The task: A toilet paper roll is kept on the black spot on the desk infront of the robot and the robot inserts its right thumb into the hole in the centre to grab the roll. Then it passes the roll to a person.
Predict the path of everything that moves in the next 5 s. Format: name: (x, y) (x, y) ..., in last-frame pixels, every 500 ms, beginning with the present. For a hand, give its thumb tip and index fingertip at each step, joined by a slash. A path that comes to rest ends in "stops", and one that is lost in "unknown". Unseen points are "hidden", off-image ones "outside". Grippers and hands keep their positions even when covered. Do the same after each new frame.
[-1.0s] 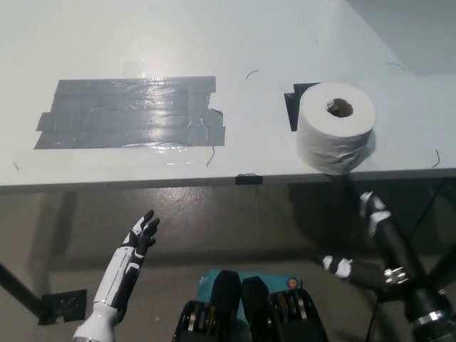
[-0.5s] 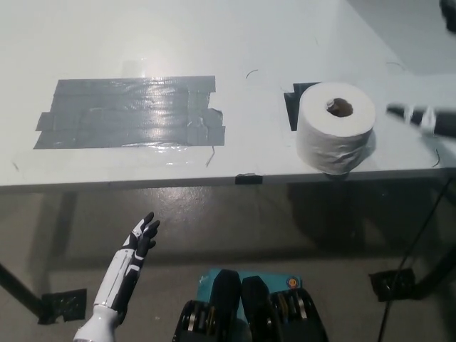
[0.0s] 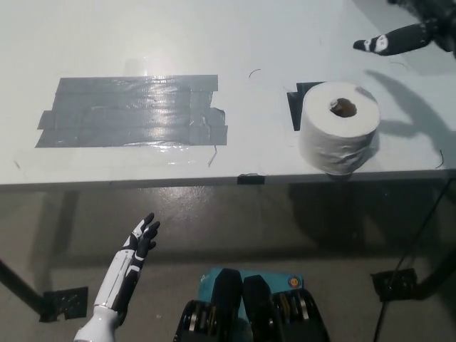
left robot hand: (155, 243)/(152, 214) (156, 241)/(153, 212) (156, 240)/(154, 211) (158, 239)/(156, 210) (160, 236)/(158, 207) (162, 232)/(160, 203) (163, 229)/(161, 201) (163, 228)/(162, 199) (164, 225)/(163, 197) (166, 224)/(165, 195) (167, 219)/(166, 191)
right robot hand: (354, 46)/(385, 0) (341, 78)/(340, 38) (339, 100)/(325, 55) (350, 111)/(330, 65) (354, 117)/(333, 67) (348, 114)/(331, 57) (341, 111)/(328, 56) (341, 118)/(327, 68) (340, 123)/(326, 69) (335, 122)/(318, 85) (331, 119)/(320, 89)

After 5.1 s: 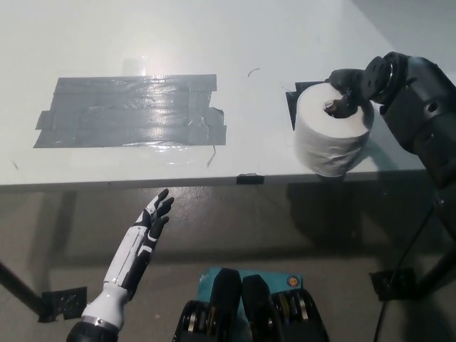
white toilet paper roll: (333, 129) (339, 114) (342, 101) (332, 76) (322, 21) (283, 34) (254, 48) (243, 52) hidden hidden hidden
left robot hand: (167, 218)/(167, 190) (168, 215)/(167, 187) (168, 213)/(167, 185) (168, 205)/(168, 177) (170, 197)/(170, 168) (170, 196)/(170, 167) (171, 195)/(171, 167) (172, 192)/(172, 163) (172, 194)/(172, 165) (172, 199)/(172, 170) (171, 220)/(171, 191)
right robot hand: (330, 119)/(321, 90) (348, 103)/(356, 78) (352, 102)/(352, 98) (334, 80)/(332, 75) (324, 25)/(334, 13) (292, 45)/(317, 20) (264, 53)/(296, 28) (265, 53)/(295, 21) (318, 38)/(343, 3) (325, 136)/(358, 44) (319, 236)/(353, 162)
human hand: outside outside (242, 29)/(256, 67) (216, 74)/(239, 125) (217, 69)/(243, 122) (212, 38)/(231, 107) (225, 9)/(219, 84) (210, 15)/(213, 88) outside outside outside

